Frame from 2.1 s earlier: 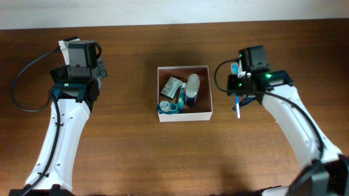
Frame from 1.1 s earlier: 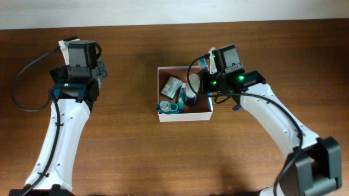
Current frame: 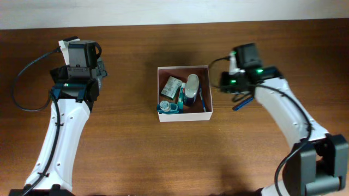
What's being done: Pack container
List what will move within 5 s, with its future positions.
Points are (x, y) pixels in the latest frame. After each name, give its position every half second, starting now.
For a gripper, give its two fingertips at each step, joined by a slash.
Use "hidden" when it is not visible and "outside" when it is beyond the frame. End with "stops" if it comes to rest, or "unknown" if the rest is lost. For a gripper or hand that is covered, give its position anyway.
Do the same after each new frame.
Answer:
blue disposable razor: (246, 102) (246, 102) (246, 102) (246, 102) (246, 102) (232, 90) (214, 75) (207, 81) (203, 85) (201, 95) (200, 95)
robot's right gripper: (222, 85)/(231, 86) (241, 93)/(246, 95) (240, 100)/(245, 102) (240, 103)/(244, 105) (242, 106)/(242, 106) (238, 83)/(239, 83) (212, 82)/(212, 82) (207, 87)/(207, 87) (201, 89)/(205, 89) (199, 92)/(213, 91) (251, 82)/(273, 82)

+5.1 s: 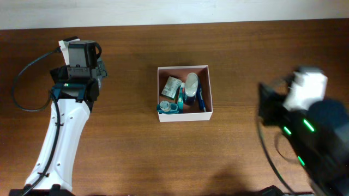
robot's right gripper: (266, 88)/(289, 89) (308, 146)/outside (300, 149)/(341, 147) (291, 157)/(330, 155) (262, 127)/(294, 126) (251, 114)/(280, 113) (245, 115)/(273, 114) (244, 119)/(271, 119) stops

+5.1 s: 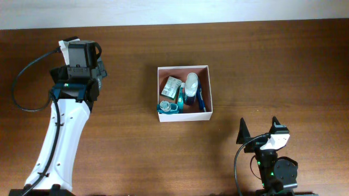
robot's left gripper: (61, 74)/(90, 64) (61, 74)/(90, 64) (67, 113)/(95, 103) (71, 133)/(98, 120) (81, 137)/(107, 127) (84, 131)/(113, 127) (81, 128)/(111, 124) stops

